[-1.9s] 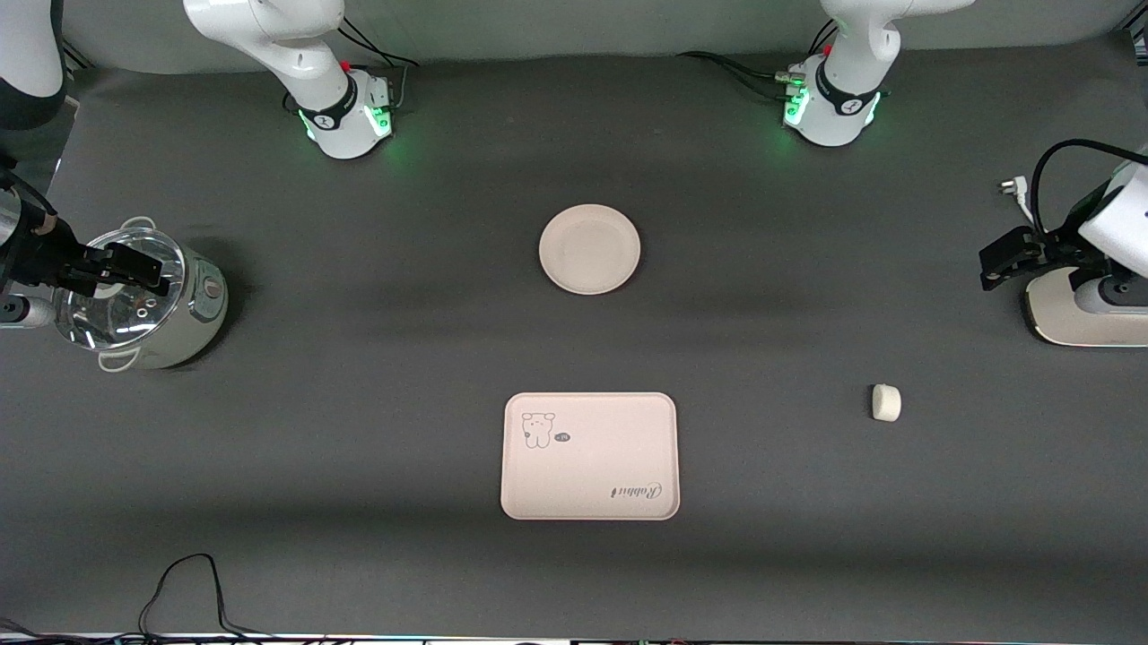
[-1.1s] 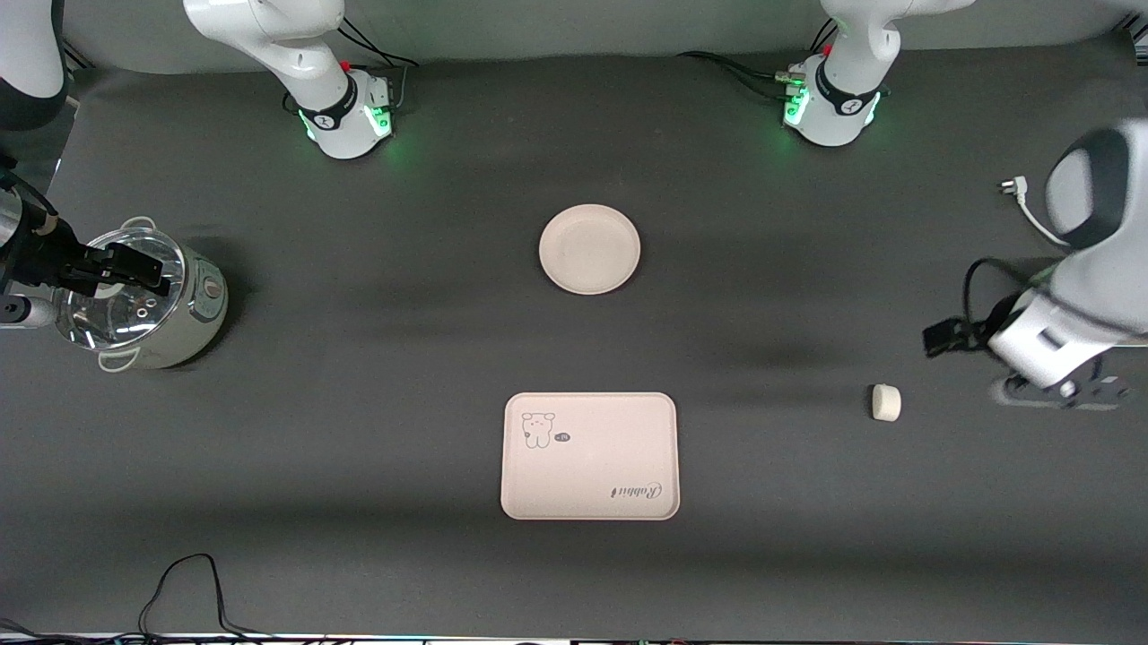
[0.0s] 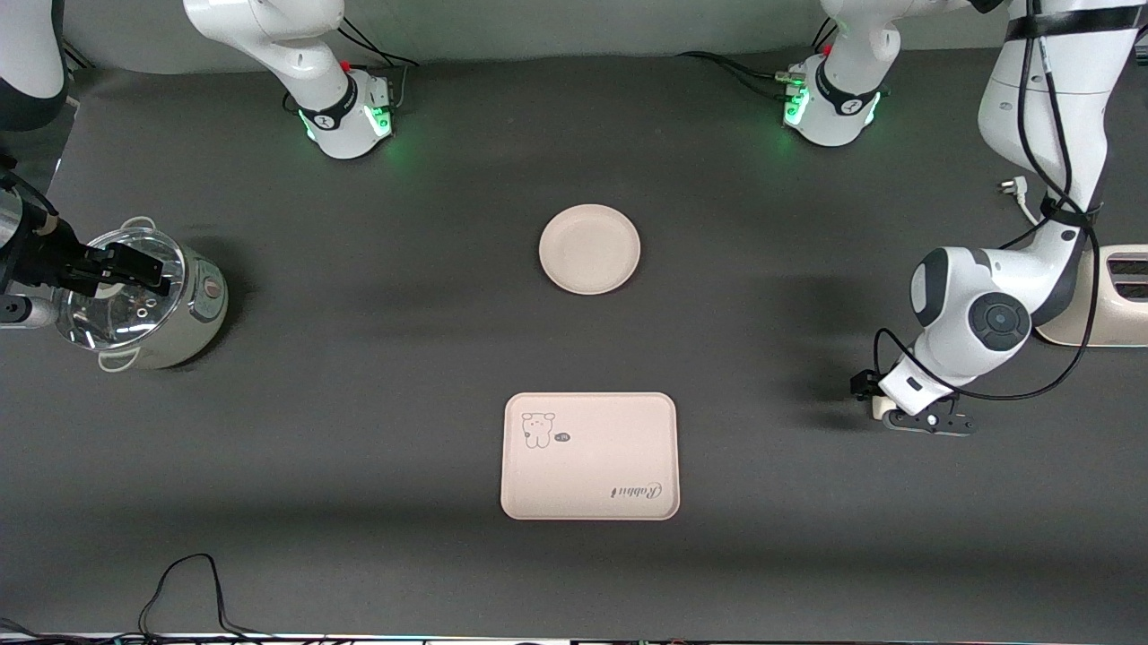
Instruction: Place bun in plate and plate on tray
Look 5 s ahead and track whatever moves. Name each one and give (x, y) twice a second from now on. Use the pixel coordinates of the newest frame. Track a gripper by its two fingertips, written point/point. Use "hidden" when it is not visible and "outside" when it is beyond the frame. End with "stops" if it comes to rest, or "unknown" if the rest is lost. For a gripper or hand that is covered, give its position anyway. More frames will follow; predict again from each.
white bun: (886, 403) (883, 402) (773, 338) (662, 273) (614, 255) (599, 258) (589, 262) stops
robot's left gripper: (861, 396)/(911, 401) (880, 401)/(896, 403) (840, 369)/(845, 369) (657, 260)/(662, 260) (605, 252)/(610, 252) (589, 248)/(593, 247) (580, 254)/(603, 252) (569, 254)/(613, 250) (572, 257)/(617, 253) (566, 277)/(613, 270) (681, 349)/(742, 350)
robot's right gripper: (98, 290)/(165, 289) (100, 289)/(166, 289) (102, 289)/(168, 289) (102, 289)/(168, 289) (103, 289)/(169, 289) (105, 289)/(170, 289) (106, 289)/(172, 288) (107, 289)/(172, 288) (107, 289)/(172, 288) (112, 288)/(176, 288) (145, 281)/(208, 278)

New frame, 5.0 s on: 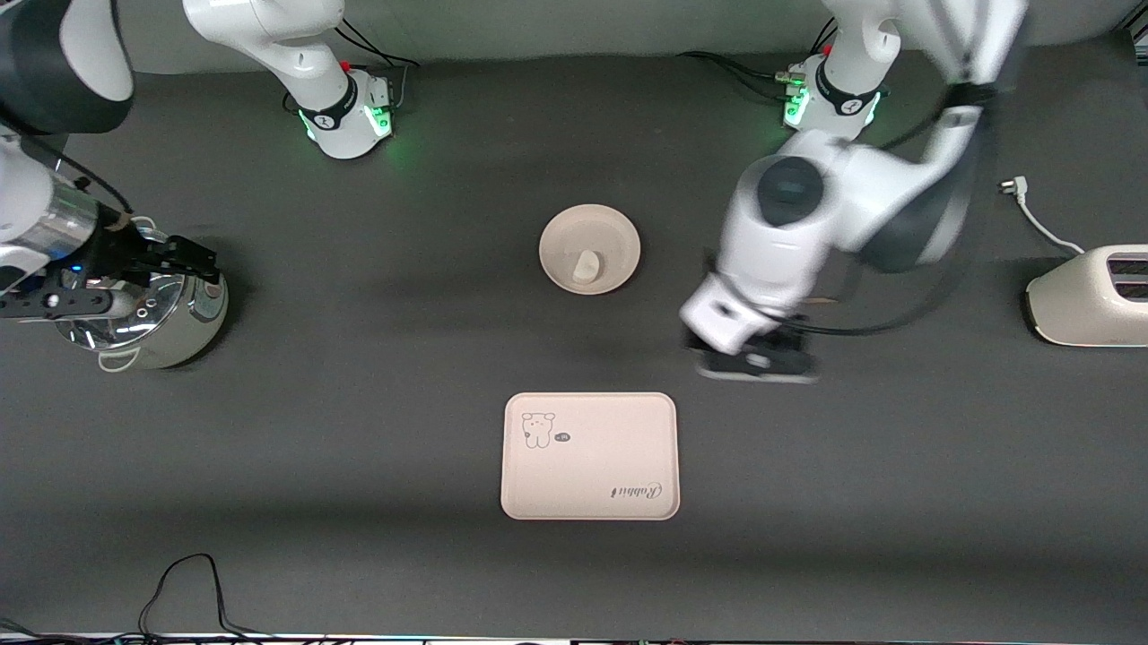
robot's left gripper: (704, 355)/(767, 357) (894, 337)/(969, 334) (956, 302)/(1028, 298) (972, 296)/(1045, 294) (967, 296)/(1041, 294) (971, 296)/(1045, 293) (986, 286)/(1063, 283) stops
robot's right gripper: (151, 281)/(214, 278) (335, 237)/(396, 241) (496, 162)/(553, 166) (499, 191)/(553, 191) (508, 234)/(553, 232) (521, 251)/(563, 248) (526, 253)/(560, 251) (540, 254)/(549, 253) (544, 254)/(546, 253) (543, 234)/(544, 234) (529, 233)/(531, 233)

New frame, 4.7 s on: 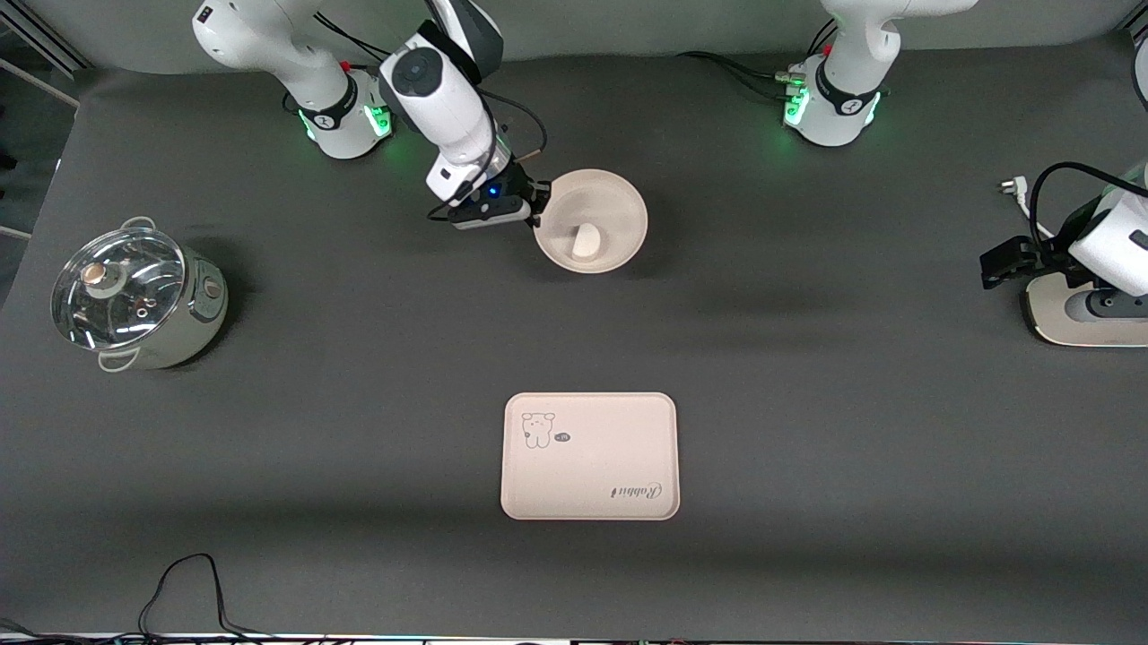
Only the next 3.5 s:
white bun: (587, 242) (596, 314) (602, 379) (597, 420) (593, 461) stops
round beige plate: (590, 220) (600, 291) (607, 354) (603, 396) (600, 438) stops
robot's right gripper: (534, 224)/(536, 224) (526, 267)/(528, 267) (552, 371)/(554, 371) (543, 432)/(545, 432) (545, 440)/(547, 440) (539, 444)/(559, 445) (504, 421)/(555, 423) (378, 341)/(434, 344)

